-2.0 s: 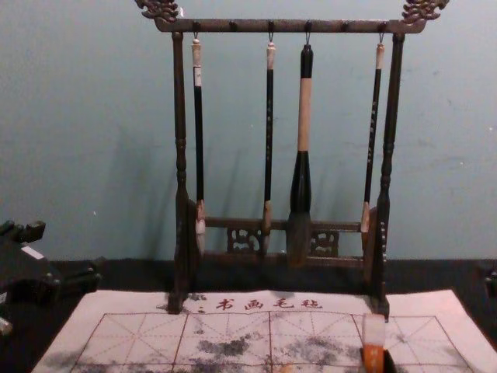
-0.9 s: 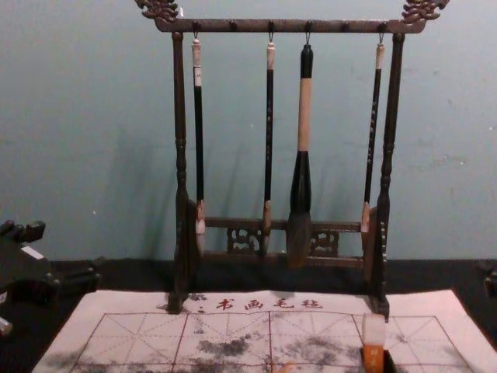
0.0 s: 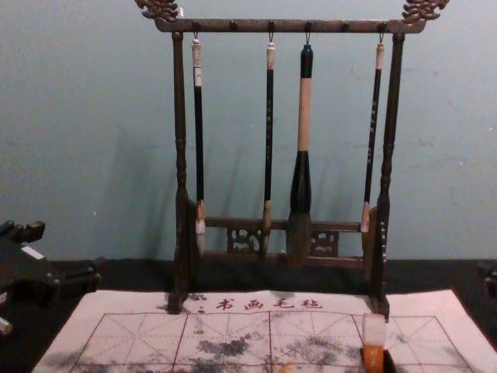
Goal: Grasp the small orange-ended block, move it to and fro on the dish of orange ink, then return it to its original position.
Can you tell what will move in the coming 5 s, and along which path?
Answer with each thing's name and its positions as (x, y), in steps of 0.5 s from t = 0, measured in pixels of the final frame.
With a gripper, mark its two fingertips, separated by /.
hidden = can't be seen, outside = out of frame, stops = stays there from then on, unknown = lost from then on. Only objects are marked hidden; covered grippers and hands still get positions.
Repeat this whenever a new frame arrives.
right gripper: (483, 274)/(495, 237) (447, 275)/(495, 238) (394, 303)/(429, 281) (377, 317)/(403, 302) (375, 321)/(397, 308) (371, 329)/(390, 314) (368, 334)/(393, 319) (368, 334)/(392, 319) (371, 332)/(386, 321) (374, 329)/(381, 323) (377, 321)/(380, 316)

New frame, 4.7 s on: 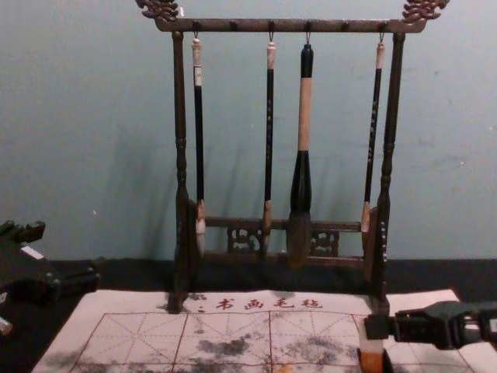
small orange-ended block: (371, 355) (374, 345) (377, 335) (352, 327) (321, 319) (289, 312) (282, 328) (274, 344) (268, 358) (268, 360) (273, 362)
right gripper: (375, 328)/(379, 323) (378, 317)/(381, 311) (380, 305)/(384, 299) (354, 298)/(359, 291) (321, 291)/(327, 284) (288, 284)/(295, 277) (281, 301)/(289, 293) (274, 318)/(283, 309) (268, 332)/(278, 323) (267, 335)/(278, 325) (273, 336)/(283, 326)

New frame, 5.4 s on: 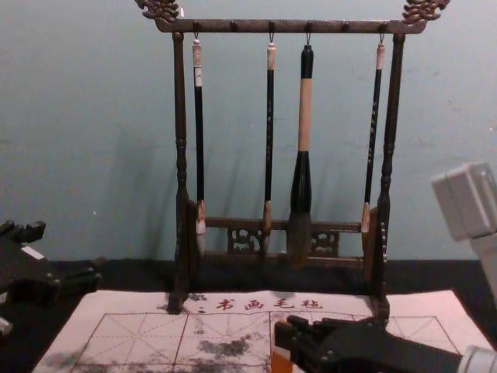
small orange-ended block: (282, 361) (295, 364) (293, 371) (263, 371) (271, 367) (279, 362) (291, 363) (291, 371) (285, 369) (277, 364) (269, 359)
right gripper: (283, 336)/(293, 326) (298, 340)/(308, 329) (296, 356)/(305, 345) (265, 361)/(276, 350) (273, 349)/(283, 339) (281, 338)/(291, 328) (293, 341)/(302, 331) (293, 356)/(303, 345) (287, 352)/(297, 341) (279, 343)/(289, 333) (270, 334)/(281, 324)

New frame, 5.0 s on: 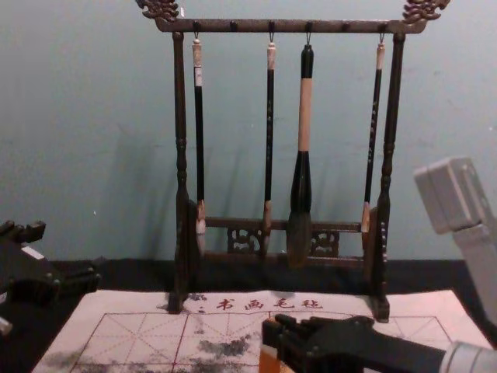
small orange-ended block: (269, 359) (291, 362) (300, 370) (291, 371) (268, 371) (263, 371) (264, 369) (267, 367) (272, 364) (274, 342) (307, 296)
right gripper: (270, 334)/(281, 324) (293, 338)/(303, 328) (302, 347)/(312, 336) (293, 360)/(303, 349) (270, 366)/(281, 355) (265, 359)/(276, 348) (266, 349)/(277, 339) (268, 342)/(279, 332) (274, 339)/(284, 329) (277, 315)/(288, 306) (312, 265)/(322, 258)

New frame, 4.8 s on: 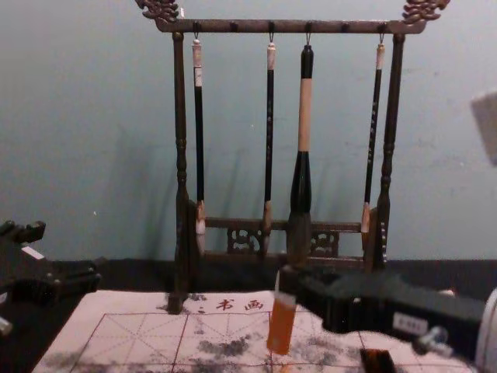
small orange-ended block: (283, 312) (342, 272) (377, 291) (389, 311) (387, 324) (388, 329) (392, 342) (389, 341) (390, 343) (391, 345) (391, 348)
right gripper: (287, 282)/(297, 274) (349, 240)/(359, 233) (382, 263)/(393, 254) (392, 285)/(403, 276) (390, 297)/(402, 287) (392, 303)/(405, 293) (395, 314)/(407, 304) (392, 314)/(405, 304) (393, 316)/(406, 306) (394, 317)/(407, 308) (394, 321)/(407, 312)

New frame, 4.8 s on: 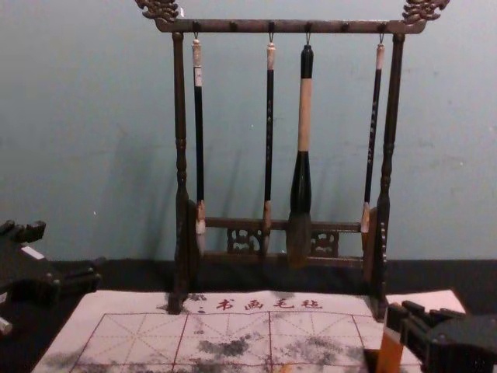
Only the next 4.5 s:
small orange-ended block: (391, 346) (390, 351) (389, 357) (388, 361) stops
right gripper: (394, 319)/(408, 309) (393, 326)/(407, 317) (392, 333)/(406, 324) (382, 335)/(412, 325) (371, 336)/(421, 324) (365, 331)/(428, 317) (400, 315)/(463, 302) (433, 316)/(495, 305) (431, 333)/(495, 323) (432, 330)/(495, 320)

